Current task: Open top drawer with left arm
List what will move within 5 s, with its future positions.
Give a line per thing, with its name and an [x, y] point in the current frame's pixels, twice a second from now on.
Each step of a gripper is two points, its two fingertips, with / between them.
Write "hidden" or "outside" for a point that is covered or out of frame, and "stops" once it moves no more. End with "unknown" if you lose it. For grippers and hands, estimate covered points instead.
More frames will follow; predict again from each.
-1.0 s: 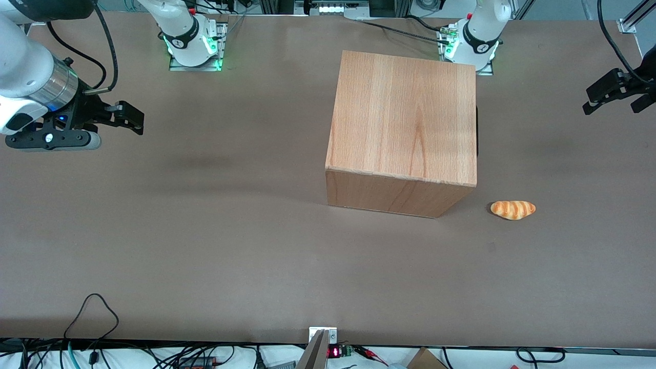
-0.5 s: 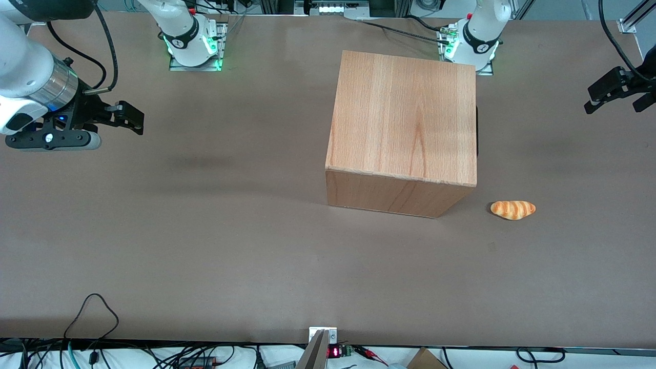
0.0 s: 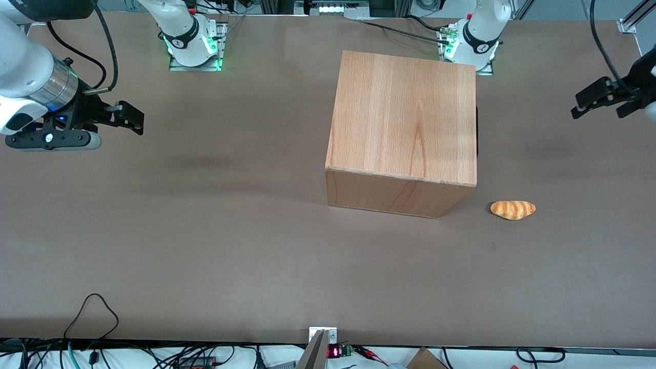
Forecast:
wooden top drawer with black handle: [416, 131] [416, 131] [416, 131] [416, 131] [416, 131] [416, 131] [416, 131] [416, 131] [419, 132] [428, 133] [443, 134]
right black gripper: [573, 115]/[577, 98] [530, 131]/[534, 118] [501, 135]/[505, 124] [486, 137]/[489, 126] [476, 137]/[479, 126] [474, 137]/[477, 126] [474, 137]/[476, 126] [474, 138]/[476, 128] [476, 140]/[477, 130] [484, 142]/[485, 133] [498, 144]/[499, 135]

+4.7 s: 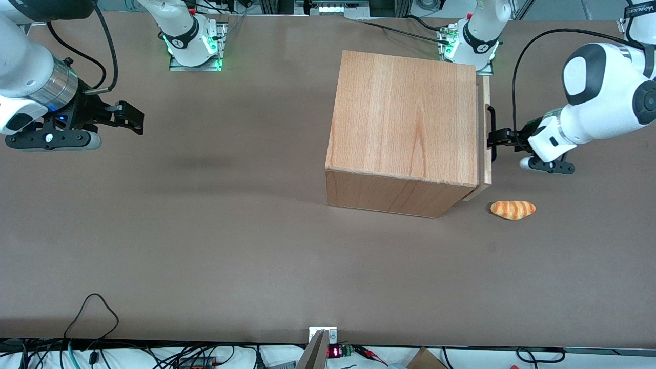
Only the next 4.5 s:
wooden top drawer with black handle: [433, 133] [450, 135] [466, 137] [481, 139] [489, 139] stops
right black gripper: [488, 142]/[489, 134] [506, 144]/[507, 136] [523, 146]/[524, 138] [540, 147]/[541, 139] [555, 149]/[560, 140] [577, 147]/[586, 135] [588, 143]/[596, 128] [594, 138]/[601, 121] [591, 135]/[596, 118] [589, 133]/[593, 116]

